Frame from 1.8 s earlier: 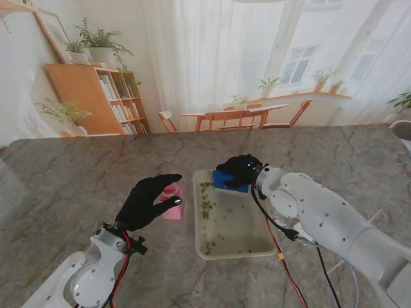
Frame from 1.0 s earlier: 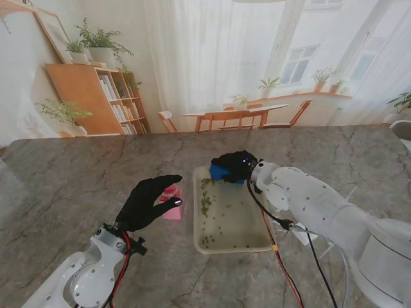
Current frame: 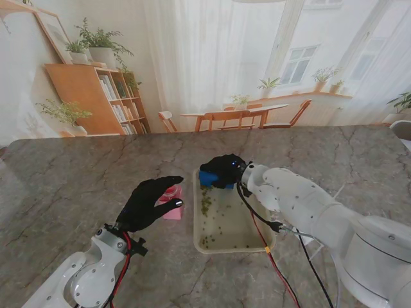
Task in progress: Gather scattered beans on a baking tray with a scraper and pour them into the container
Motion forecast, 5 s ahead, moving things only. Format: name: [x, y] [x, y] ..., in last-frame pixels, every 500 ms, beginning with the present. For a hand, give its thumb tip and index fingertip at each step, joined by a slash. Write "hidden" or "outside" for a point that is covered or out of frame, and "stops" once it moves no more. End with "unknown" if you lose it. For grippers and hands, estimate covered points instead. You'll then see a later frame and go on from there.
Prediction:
blue scraper: [216, 180] [216, 189] [217, 196] [218, 206] [219, 214] [221, 223] [222, 230] [223, 216] [220, 191] [221, 180] [223, 176]
green beans: [210, 208] [210, 213] [210, 217] [210, 223] [210, 230] [211, 237] [215, 245] stops
left robot hand: [183, 203]/[184, 178] [186, 206]/[187, 182] [199, 214]/[201, 188] [203, 216]/[207, 191] stops
right robot hand: [213, 184]/[200, 168] [212, 193]/[199, 178] [214, 201]/[201, 185] [215, 210]/[202, 193] [216, 219]/[203, 202] [217, 228]/[204, 210] [218, 234]/[205, 216] [218, 221]/[207, 202] [216, 196]/[205, 178] [218, 185]/[207, 168] [220, 181]/[210, 165]

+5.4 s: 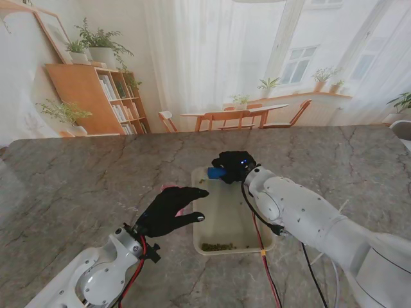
blue scraper: [224, 174] [225, 173] [226, 173] [228, 173] [228, 174] [229, 180] [231, 187] [234, 198] [236, 212] [240, 226] [240, 233]
right robot hand: [221, 178]/[212, 163] [222, 178]/[213, 163] [222, 177]/[214, 163] [225, 178]/[216, 164] [225, 179]/[215, 164] [226, 185]/[216, 171] [228, 192]/[217, 178] [231, 203]/[220, 188] [233, 216]/[221, 201] [237, 230]/[224, 214] [237, 237]/[224, 222]

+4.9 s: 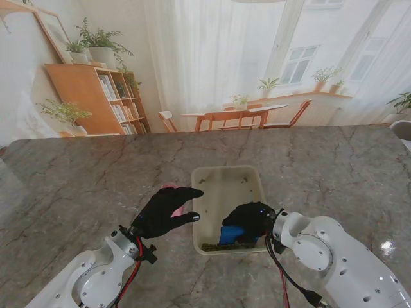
blue scraper: [240, 235] [242, 224] [229, 191] [226, 177] [230, 174] [233, 173] [234, 174] [238, 182] [239, 192] [241, 203] [243, 215]
right robot hand: [236, 239]/[223, 223] [238, 230]/[227, 213] [226, 196]/[216, 179] [223, 182]/[213, 165] [227, 179]/[217, 163] [230, 176]/[221, 162] [231, 178]/[223, 164] [234, 187]/[225, 171] [235, 196]/[227, 181] [237, 207]/[228, 191] [239, 220]/[230, 203]

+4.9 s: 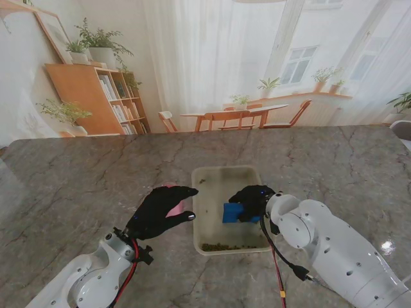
blue scraper: [242, 212] [245, 227] [247, 228] [241, 190] [263, 157] [275, 165] [286, 174] [293, 180] [290, 187] stops
right robot hand: [238, 217]/[229, 201] [241, 232]/[232, 214] [244, 231]/[236, 213] [239, 195]/[235, 175] [258, 160]/[259, 140] [269, 168]/[275, 151] [281, 175]/[291, 163] [287, 180]/[300, 170] [289, 179]/[308, 168] [287, 175]/[300, 161] [264, 180]/[277, 163]

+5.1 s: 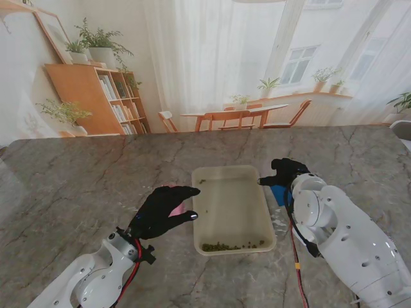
beige baking tray: [231, 209] [231, 209] [231, 209] [228, 212] [231, 210] [234, 205] [234, 201] [233, 192] [232, 184] [236, 166] [229, 141]
green beans: [225, 246] [225, 246] [225, 246] [224, 250] [227, 247] [227, 243] [221, 237] [216, 227] [211, 217] [217, 202] [213, 181]
left robot hand: [197, 216]/[200, 191] [196, 215]/[200, 190] [196, 215]/[199, 190] [195, 215]/[198, 189] [195, 215]/[198, 189] [194, 215]/[197, 189] [193, 215]/[196, 190] [189, 213]/[191, 187] [186, 211]/[187, 185] [174, 202]/[173, 178] [173, 183]/[173, 160]
right robot hand: [259, 182]/[272, 164] [249, 198]/[265, 184] [247, 193]/[263, 178] [246, 195]/[257, 179] [251, 188]/[261, 177] [254, 182]/[264, 176] [257, 178]/[267, 176] [258, 173]/[268, 170] [258, 168]/[268, 164] [263, 148]/[272, 143] [255, 121]/[263, 115]

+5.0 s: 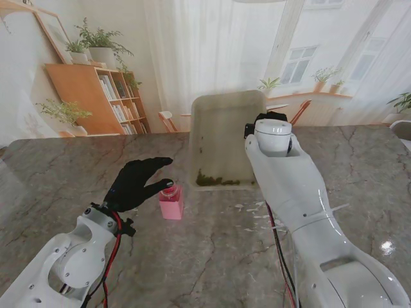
beige baking tray: [229, 141] [213, 134] [197, 126] [184, 125] [179, 123] [176, 122] [173, 120] [171, 119] [171, 119] [168, 118] [165, 117]
green beans: [213, 181] [200, 175] [187, 169] [182, 171] [180, 170] stops
left robot hand: [173, 183]/[173, 160] [170, 174]/[171, 153] [168, 166]/[169, 145] [164, 167]/[166, 146] [162, 169]/[164, 148] [162, 171]/[163, 150] [162, 173]/[162, 152] [161, 174]/[161, 153] stops
right robot hand: [255, 121]/[263, 115] [238, 113]/[248, 104] [222, 105]/[233, 94] [208, 103]/[218, 88] [202, 100]/[212, 82] [198, 98]/[208, 78] [195, 96]/[204, 75] [193, 95]/[201, 72] [192, 94]/[200, 70] [189, 93]/[196, 69] [186, 92]/[194, 67]

